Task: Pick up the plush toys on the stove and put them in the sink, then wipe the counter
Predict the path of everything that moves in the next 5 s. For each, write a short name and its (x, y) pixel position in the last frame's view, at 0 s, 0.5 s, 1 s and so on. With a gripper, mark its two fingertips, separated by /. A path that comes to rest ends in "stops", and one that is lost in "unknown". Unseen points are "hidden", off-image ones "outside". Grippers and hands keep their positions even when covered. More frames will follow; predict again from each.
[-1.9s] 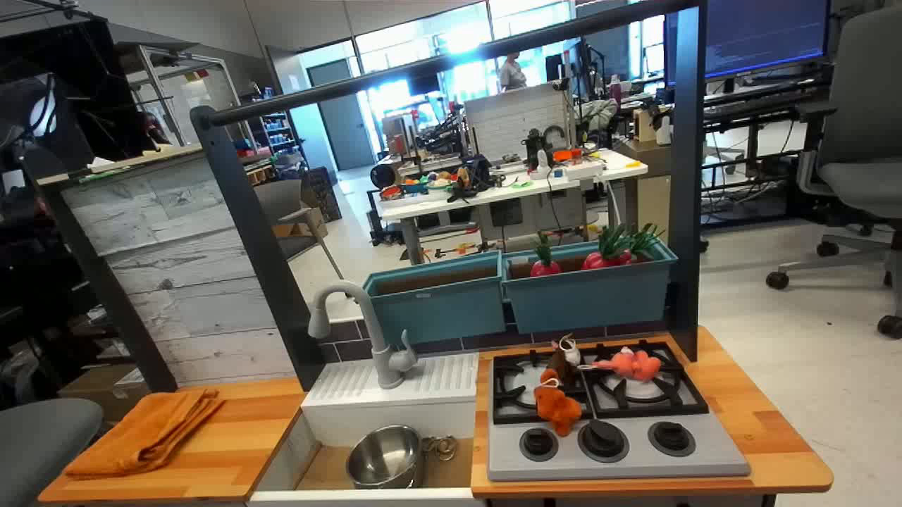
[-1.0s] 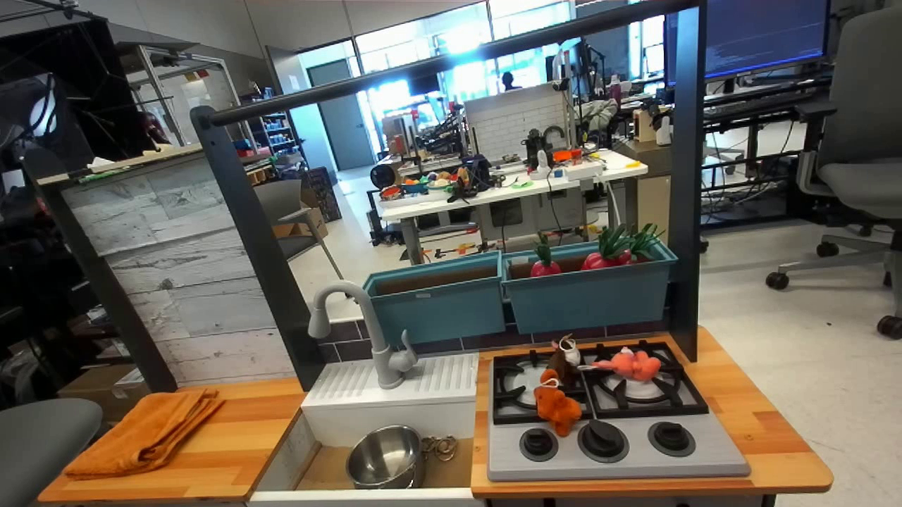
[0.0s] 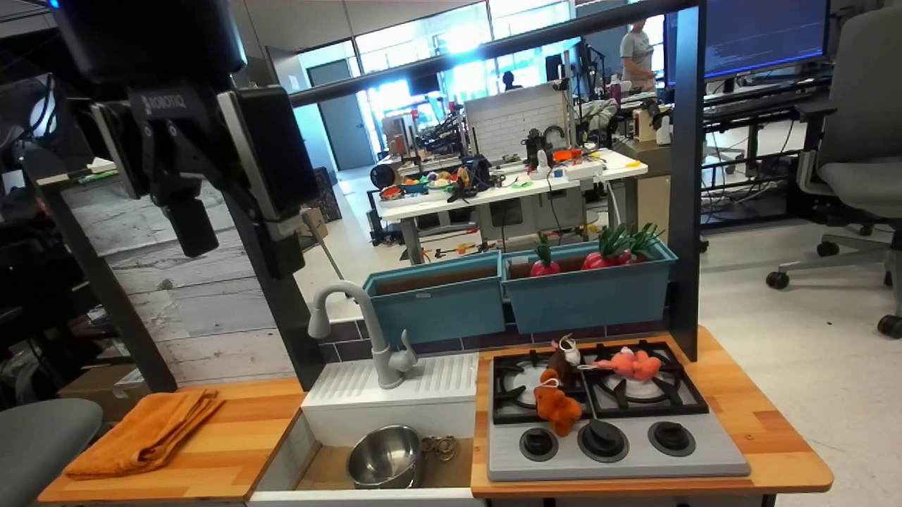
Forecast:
orange plush toy: (557, 408) (557, 408) (557, 408) (557, 408) (557, 408) (557, 408) (557, 408) (555, 408) (545, 406) (490, 395) (388, 391)
gripper: (291, 270)/(211, 253) (386, 243)/(322, 221) (534, 307)/(477, 274) (581, 361)/(532, 326) (634, 370)/(564, 346) (617, 416)/(545, 394) (589, 390)/(527, 372) (573, 410)/(523, 394) (556, 408)/(535, 402) (496, 391)/(487, 390) (390, 387)/(382, 386)

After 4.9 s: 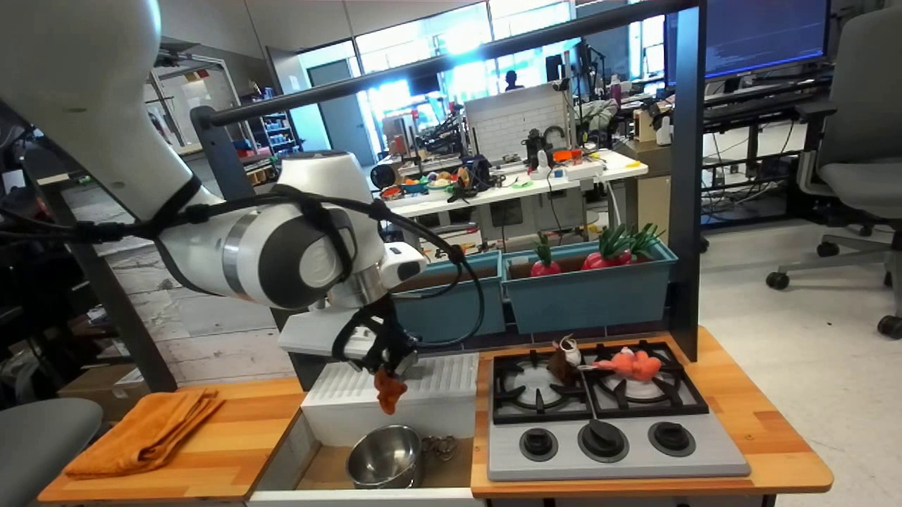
orange plush toy: (390, 389) (371, 406) (380, 424) (392, 442) (400, 455) stops
brown and white plush toy: (564, 363) (564, 363) (564, 363) (564, 363) (564, 363) (564, 363) (564, 363) (564, 363) (560, 361) (541, 333) (480, 315)
gripper: (397, 385)/(389, 384) (381, 402)/(363, 401) (421, 405)/(373, 401) (502, 327)/(439, 327) (521, 305)/(462, 305) (588, 320)/(533, 313) (591, 347)/(539, 337) (589, 353)/(539, 343) (565, 360)/(542, 356) (556, 341)/(546, 340) (483, 317)/(473, 317)

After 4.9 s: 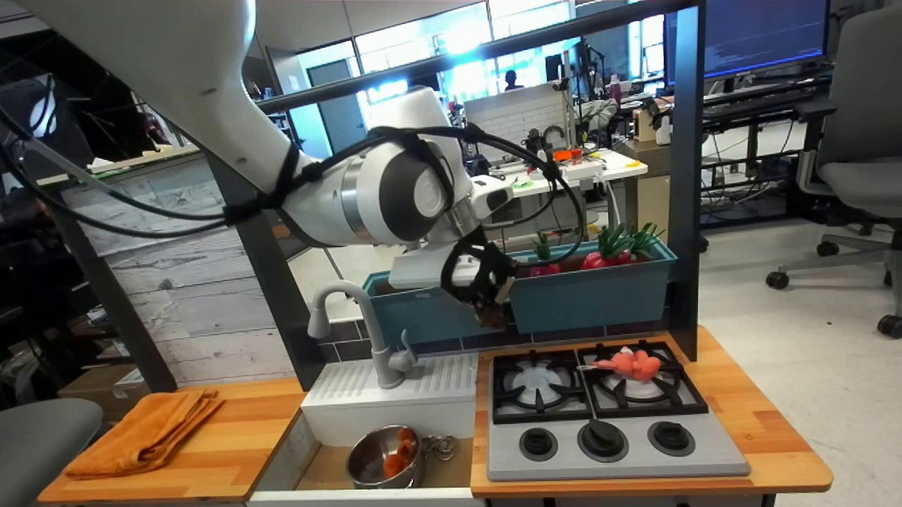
brown and white plush toy: (493, 308) (393, 359) (380, 421) (375, 463) stops
gripper: (496, 316)/(486, 316) (395, 363)/(385, 361) (377, 405)/(357, 398) (390, 408)/(357, 397) (446, 337)/(396, 331) (478, 288)/(425, 285) (589, 319)/(535, 305) (626, 373)/(575, 346) (627, 356)/(578, 330) (637, 373)/(588, 345) (644, 382)/(619, 367)

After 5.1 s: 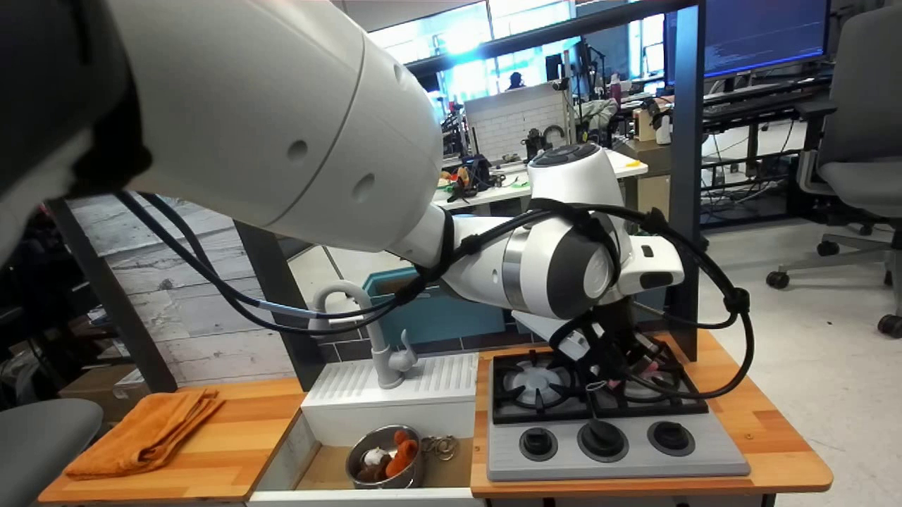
pink plush toy: (629, 373) (582, 326) (525, 303) (425, 348) (338, 408) (341, 430) (368, 431) (374, 448) (378, 458) stops
gripper: (635, 377)/(617, 367) (585, 329)/(577, 326) (533, 300)/(525, 298) (425, 345)/(416, 344) (333, 421)/(324, 421) (347, 431)/(339, 432) (379, 435)/(354, 437) (390, 413)/(347, 418) (378, 351)/(322, 363) (337, 327)/(273, 342) (326, 353)/(264, 368)

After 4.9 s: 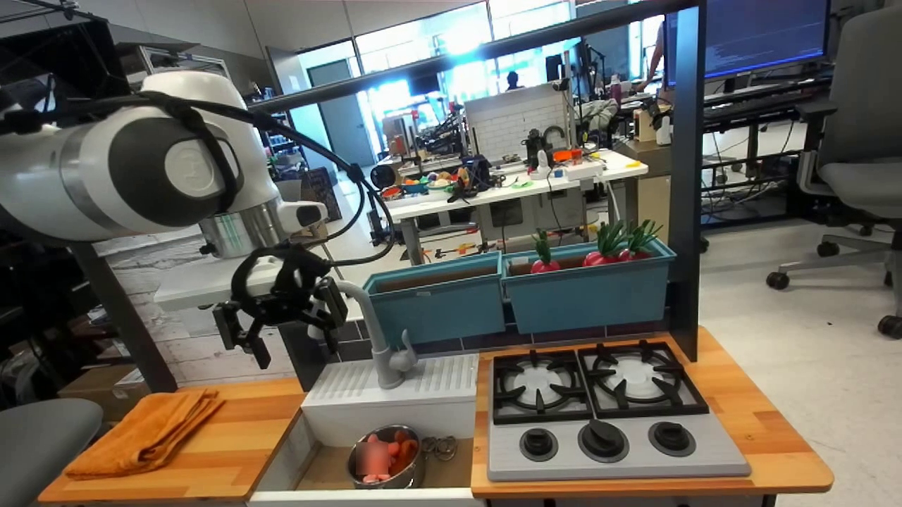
orange towel: (147, 432) (147, 432) (147, 432) (147, 432) (147, 432) (147, 432) (159, 438) (203, 451) (241, 452) (227, 442) (215, 436)
gripper: (334, 351)/(271, 365) (229, 351)/(168, 371) (204, 363)/(144, 384) (212, 372)/(152, 391) (186, 400)/(130, 420) (183, 423)/(132, 446) (185, 427)/(134, 451) (248, 463)/(198, 480) (273, 465)/(223, 479) (234, 420)/(188, 441) (215, 417)/(167, 439)

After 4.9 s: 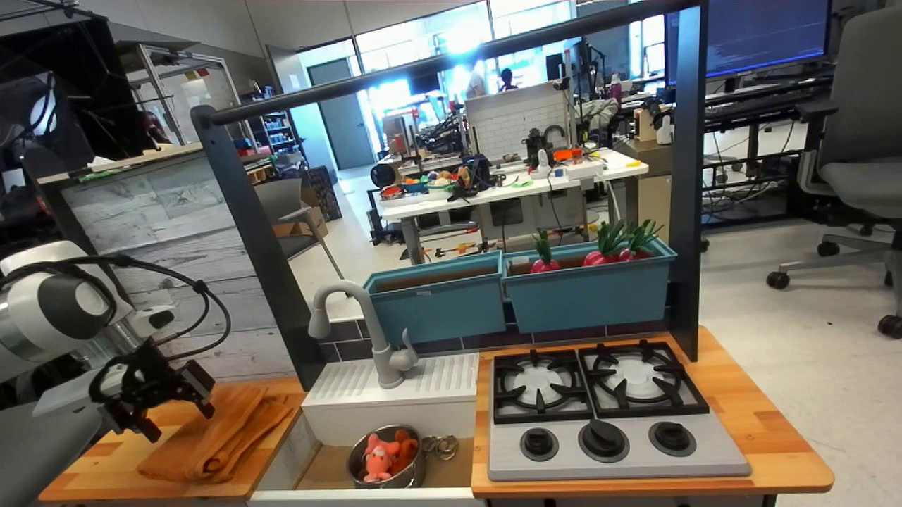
orange towel: (216, 435) (209, 445) (195, 447) (164, 439) (169, 426) (222, 412) (228, 424) (185, 434) (160, 441) (224, 434) (203, 434)
gripper: (211, 414)/(162, 437) (221, 425)/(172, 446) (216, 465)/(164, 470) (167, 450)/(114, 452) (172, 434)/(121, 439) (253, 416)/(211, 412) (234, 437)/(189, 431) (155, 465)/(97, 479) (179, 452)/(125, 470) (245, 448)/(198, 455) (203, 448)/(151, 465)

